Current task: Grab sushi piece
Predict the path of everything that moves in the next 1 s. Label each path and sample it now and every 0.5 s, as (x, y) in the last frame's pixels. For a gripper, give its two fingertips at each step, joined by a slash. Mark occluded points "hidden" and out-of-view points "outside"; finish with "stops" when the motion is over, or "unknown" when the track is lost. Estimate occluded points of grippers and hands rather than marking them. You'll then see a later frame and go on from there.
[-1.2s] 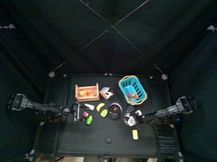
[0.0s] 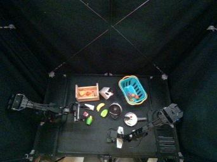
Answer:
right gripper: (114, 141)/(115, 130) (111, 144)/(112, 134) (110, 143)/(111, 137)

